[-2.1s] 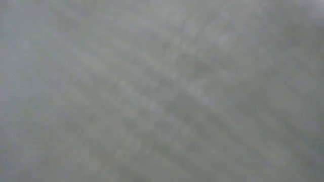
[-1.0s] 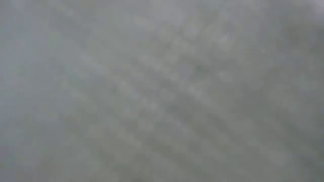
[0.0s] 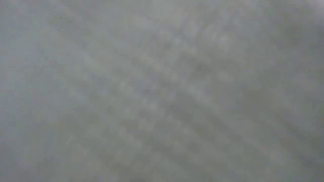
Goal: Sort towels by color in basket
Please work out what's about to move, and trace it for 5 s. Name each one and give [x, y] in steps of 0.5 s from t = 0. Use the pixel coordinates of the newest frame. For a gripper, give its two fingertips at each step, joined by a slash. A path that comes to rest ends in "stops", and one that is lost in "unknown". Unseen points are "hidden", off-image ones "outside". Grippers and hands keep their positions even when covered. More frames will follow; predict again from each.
white towel: [162, 91] [162, 91] [162, 91] [162, 91] [162, 91] [162, 91] [162, 91] [162, 91] [162, 91] [162, 91] [139, 85]
robot's left gripper: outside outside outside outside [108, 3]/outside [104, 5]/outside outside [163, 27]/outside [157, 59]/[129, 32] [148, 71]/[134, 61] outside
robot's right gripper: [242, 58]/[241, 58] [208, 28]/[207, 29] [196, 67]/[196, 68] [209, 107]/[208, 107] [209, 80]/[208, 85] [203, 27]/[205, 37] [212, 10]/[215, 20] outside/[221, 11] outside/[221, 7] outside/[224, 2] outside/[224, 1]

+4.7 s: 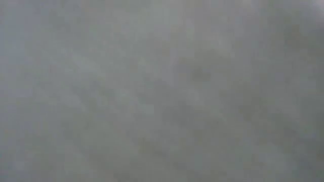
white towel: [162, 91] [124, 81] [97, 36] [98, 16] [127, 15] [148, 25] [135, 34] [109, 37] [99, 40] [99, 43] [100, 44]
robot's left gripper: [139, 50]/[137, 49] outside outside outside outside outside outside outside outside outside outside
robot's right gripper: outside/[225, 1] outside outside/[211, 6] [200, 6]/[206, 15] [204, 1]/[210, 10] [204, 1]/[210, 11] [206, 3]/[211, 13] outside/[204, 7] outside/[161, 11] [113, 35]/[123, 48] [129, 58]/[137, 67]

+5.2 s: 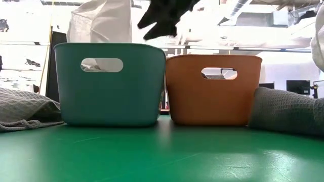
white towel: [101, 44] [115, 47] [111, 65] [107, 70] [106, 68] [104, 68] [106, 65] [111, 58] [110, 67] [108, 75] [107, 74]
robot's left gripper: outside outside [134, 62]/[134, 62] [124, 72]/[125, 69] [129, 44]/[132, 34] [78, 45]/[66, 34] [76, 50]/[69, 46] [92, 24]/[92, 24] [124, 52]/[124, 52] [120, 75]/[120, 74] [118, 62]/[115, 53]
robot's right gripper: [140, 26]/[146, 38] [195, 10]/[197, 19] [208, 2]/[212, 12] [207, 2]/[211, 13] [212, 6]/[214, 15] [206, 1]/[210, 12] [206, 0]/[210, 12] [206, 1]/[210, 12] outside/[208, 8] stops

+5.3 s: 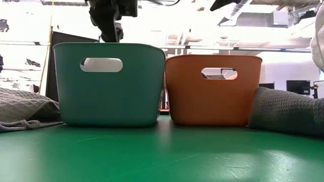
white towel: [106, 73] [102, 74] [99, 74] [102, 68] [102, 66] [101, 72] [100, 76] [100, 73] stops
green basket: [109, 84] [103, 84] [97, 83] stops
robot's left gripper: [121, 47]/[118, 37] [153, 59]/[152, 54] [128, 104]/[126, 103] [131, 68]/[129, 64] [108, 43]/[104, 34] [106, 62]/[98, 54] [100, 84]/[93, 79] [117, 53]/[111, 47] [159, 51]/[157, 48] [166, 69]/[164, 68] [163, 73]/[163, 73]
robot's right gripper: outside/[211, 11] outside/[209, 9] outside/[204, 12] outside/[206, 11] [199, 2]/[204, 13] [199, 1]/[204, 13] [199, 3]/[204, 14] [198, 4]/[204, 14] [200, 3]/[206, 15] [212, 1]/[218, 13] outside/[220, 11]

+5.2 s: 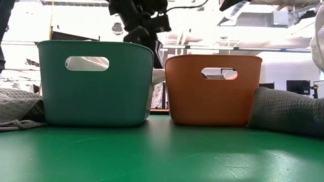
light gray waffle towel: [20, 110] [20, 110] [20, 110] [20, 110] [20, 110] [20, 110] [20, 111] [20, 112] [21, 89] [34, 21] [121, 26]
robot's left gripper: [163, 63]/[163, 63] [105, 56]/[105, 56] [103, 74]/[102, 73] [111, 59]/[109, 50] [96, 32]/[93, 18] [32, 46]/[24, 29] [25, 81]/[12, 71] [24, 94]/[15, 90] [5, 39]/[5, 38] outside outside
robot's right gripper: outside/[220, 11] outside/[217, 9] outside/[214, 7] outside/[214, 8] [209, 1]/[215, 10] [209, 2]/[215, 11] stops

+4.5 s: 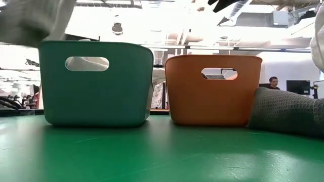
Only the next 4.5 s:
white towel: [99, 71] [99, 71] [99, 73] [99, 75] [99, 77] [99, 77] [98, 79] stops
light gray waffle towel: [34, 21] [121, 26] [118, 42] [110, 55] [107, 59] [107, 59] [106, 64] stops
robot's left gripper: outside outside [123, 15]/[123, 15] [108, 61]/[108, 61] [108, 53]/[111, 43] [117, 30]/[119, 17] [128, 78]/[131, 70] [126, 95]/[127, 91] [139, 51]/[141, 42] [162, 65]/[162, 58]
robot's right gripper: [208, 4]/[214, 12] [208, 4]/[214, 12] [207, 2]/[213, 11] [207, 5]/[213, 12] [207, 5]/[213, 12] [207, 4]/[213, 12] [206, 6]/[212, 14] [209, 8]/[214, 15] [208, 8]/[215, 15] [215, 6]/[221, 14]

